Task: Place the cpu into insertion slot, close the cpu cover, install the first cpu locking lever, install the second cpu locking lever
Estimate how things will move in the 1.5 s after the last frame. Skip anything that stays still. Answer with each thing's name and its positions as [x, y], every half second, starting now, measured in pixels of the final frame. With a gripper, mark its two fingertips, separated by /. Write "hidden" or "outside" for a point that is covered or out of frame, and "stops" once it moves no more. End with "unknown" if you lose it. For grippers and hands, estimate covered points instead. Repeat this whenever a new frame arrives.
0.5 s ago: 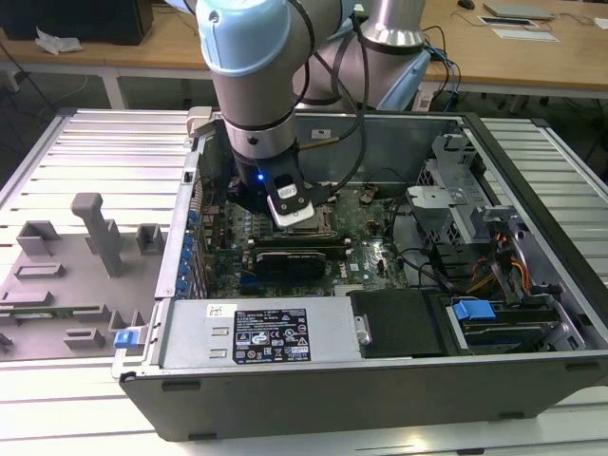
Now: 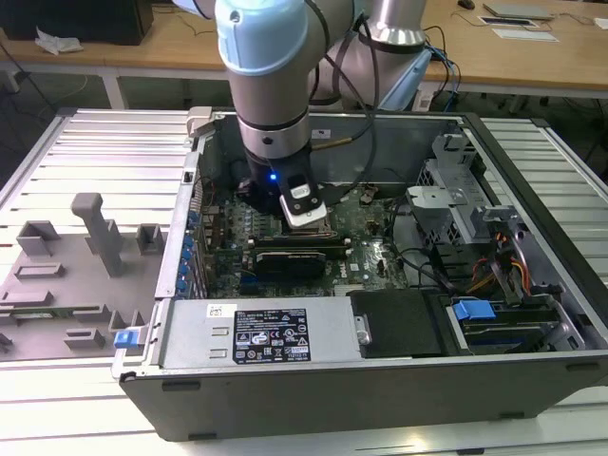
gripper: [288, 228]/[288, 228] [302, 228]/[301, 228] [306, 221]/[306, 221] [305, 214]/[305, 214]

